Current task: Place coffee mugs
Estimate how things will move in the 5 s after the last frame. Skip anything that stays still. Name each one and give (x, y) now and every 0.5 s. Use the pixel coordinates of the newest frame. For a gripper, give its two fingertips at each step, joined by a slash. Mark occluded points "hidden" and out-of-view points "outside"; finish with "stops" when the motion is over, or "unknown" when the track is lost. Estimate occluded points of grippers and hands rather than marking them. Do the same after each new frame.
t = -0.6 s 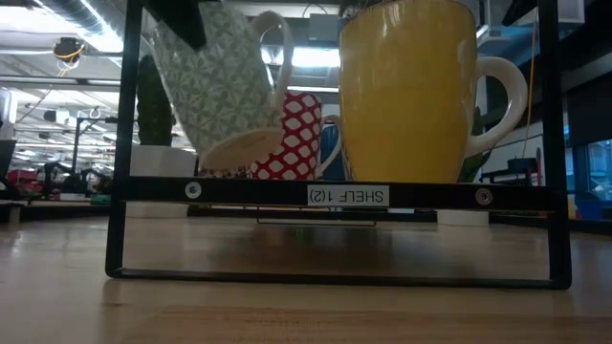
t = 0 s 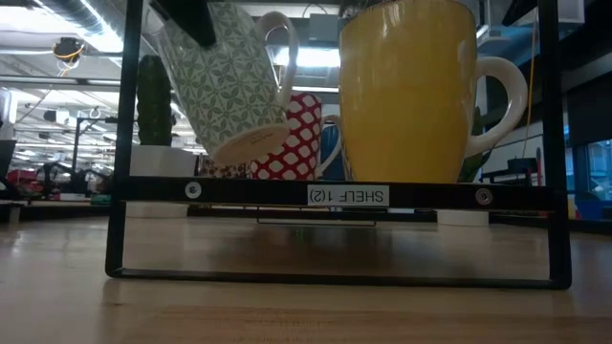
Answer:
green and white patterned mug: (229, 82) (235, 91) (241, 99) (242, 102) (237, 96) (238, 89) (249, 89) (251, 86) (259, 86) (251, 75) (254, 78)
robot's left gripper: (205, 40)/(204, 38) (200, 62)/(199, 60) (216, 42)/(208, 29) (217, 13)/outside (208, 25)/(197, 7) outside (217, 11)/(214, 7) outside (220, 0)/outside outside outside

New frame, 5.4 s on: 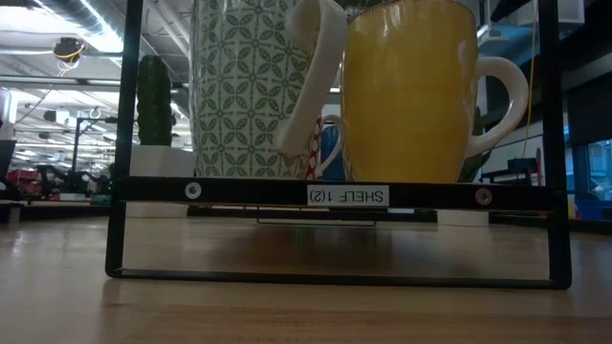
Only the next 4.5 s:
robot's left gripper: outside outside outside outside (99, 12)/outside (122, 48)/(106, 32) stops
robot's right gripper: (509, 14)/(503, 19) outside outside outside/(512, 10) (528, 55)/(506, 61) (529, 67)/(506, 72) stops

